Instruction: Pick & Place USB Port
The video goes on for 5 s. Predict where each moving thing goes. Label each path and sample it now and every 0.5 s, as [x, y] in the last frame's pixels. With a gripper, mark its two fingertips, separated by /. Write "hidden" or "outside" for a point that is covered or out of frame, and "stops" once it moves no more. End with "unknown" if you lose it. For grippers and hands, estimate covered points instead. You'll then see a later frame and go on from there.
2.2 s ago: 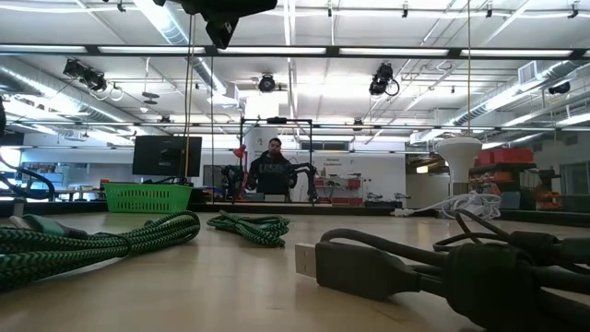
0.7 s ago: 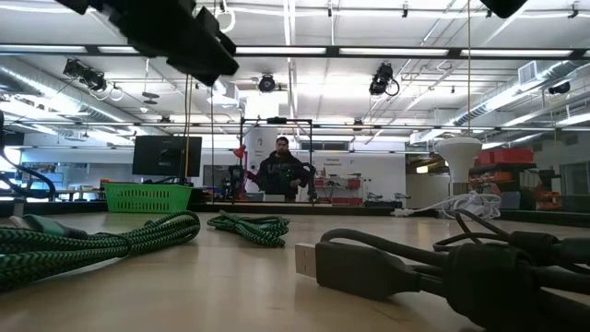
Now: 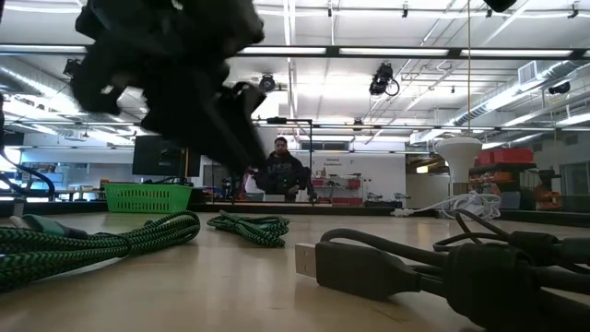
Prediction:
small green braided cable: [249, 228] [251, 230] [258, 217] [301, 92] [299, 19] [290, 8] [290, 6] [310, 8] [334, 9] hidden hidden
robot's left gripper: [265, 166]/[243, 168] [247, 220]/[226, 230] [247, 223]/[246, 224] [307, 96]/[307, 95] outside outside outside outside outside outside outside

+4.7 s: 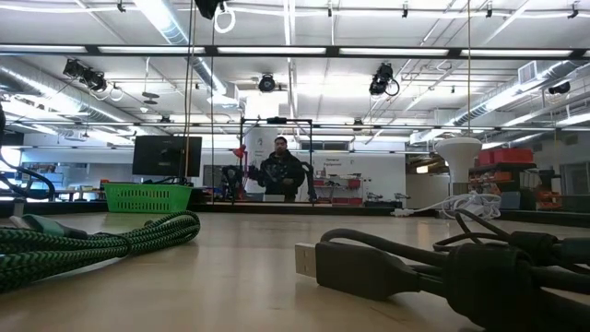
large green braided cable: [90, 247] [90, 247] [90, 247] [90, 247] [90, 247] [90, 247] [90, 247] [90, 247] [90, 247] [94, 247] [110, 239]
robot's left gripper: outside outside outside outside outside [240, 9]/outside [160, 54]/[157, 38] [86, 174]/[84, 161] [112, 203]/[116, 177] [134, 245]/[150, 225] [150, 251]/[153, 248]
robot's right gripper: outside outside outside outside outside outside outside/[576, 36] outside/[557, 13] stops

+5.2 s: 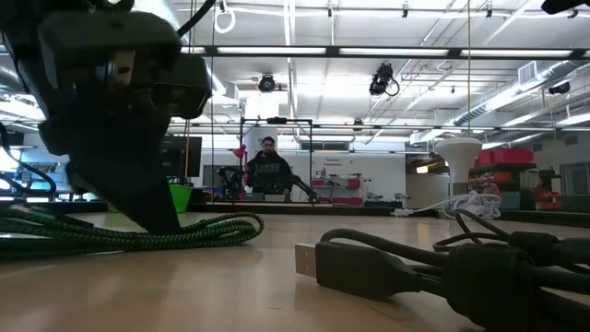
large green braided cable: [118, 234] [185, 118] hidden hidden hidden hidden hidden hidden hidden hidden hidden
robot's left gripper: [165, 242]/[166, 241] [234, 104]/[234, 104] outside outside outside outside outside outside outside outside outside
robot's right gripper: outside/[558, 9] outside/[552, 3] outside outside outside outside outside outside outside outside outside

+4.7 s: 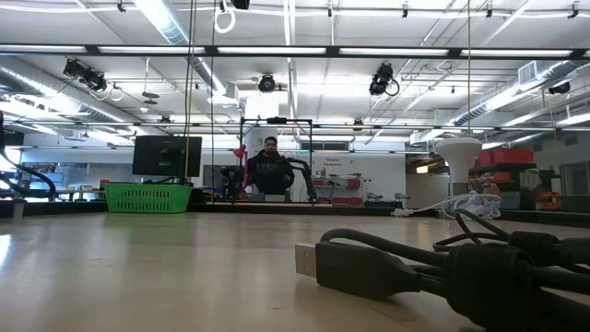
robot's left gripper: outside outside outside outside outside [80, 1]/outside outside outside outside outside [0, 212]/outside

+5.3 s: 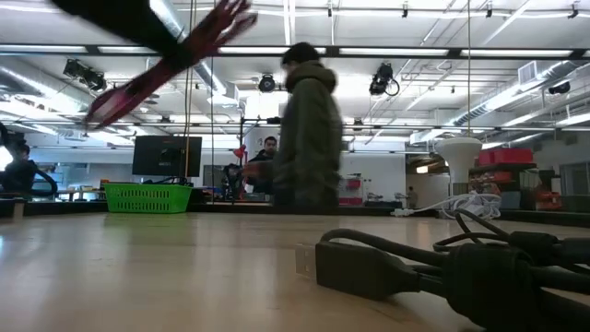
robot's left gripper: [186, 60]/[185, 59] outside outside outside outside outside outside outside outside stops

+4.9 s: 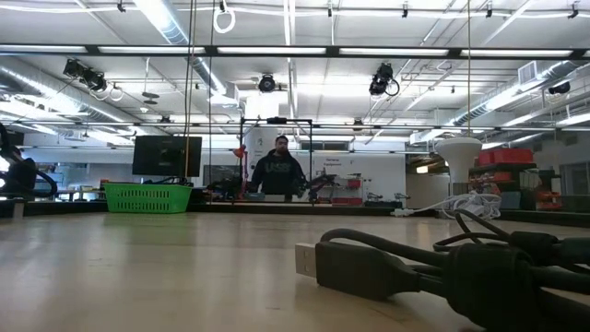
thin black bundled cable: [525, 246] [525, 246] [525, 246] [525, 246] [524, 247] [523, 249] [522, 251] [522, 251] [522, 252] [507, 250] [452, 76]
robot's right gripper: outside outside outside outside [561, 217]/[531, 219] [542, 252]/[513, 251] [559, 243]/[519, 252] [559, 222]/[516, 240] [553, 278]/[514, 280] [519, 294]/[517, 294] [428, 92]/[428, 94]

